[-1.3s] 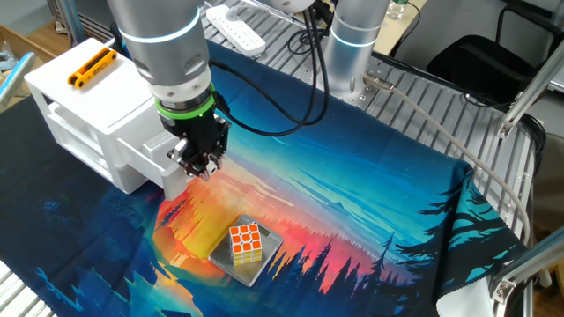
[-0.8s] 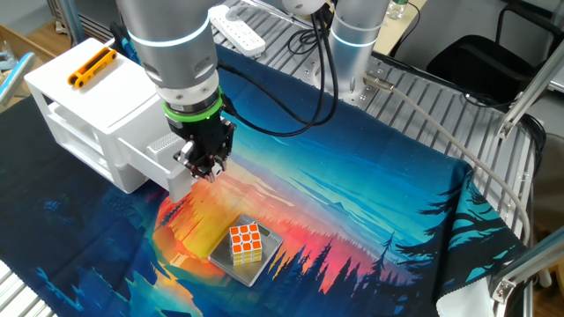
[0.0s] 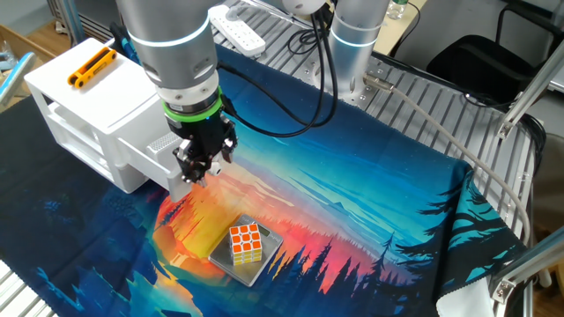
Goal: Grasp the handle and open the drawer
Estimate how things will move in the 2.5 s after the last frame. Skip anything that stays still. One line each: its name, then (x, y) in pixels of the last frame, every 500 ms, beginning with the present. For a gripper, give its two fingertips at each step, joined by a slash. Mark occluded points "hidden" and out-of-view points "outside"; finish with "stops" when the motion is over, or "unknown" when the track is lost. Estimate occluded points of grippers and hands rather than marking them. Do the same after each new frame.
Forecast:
gripper: (211, 176)/(220, 168) (211, 176)/(220, 168) (211, 176)/(220, 168) (211, 177)/(220, 168) (224, 178)/(248, 150) (231, 179)/(242, 154)

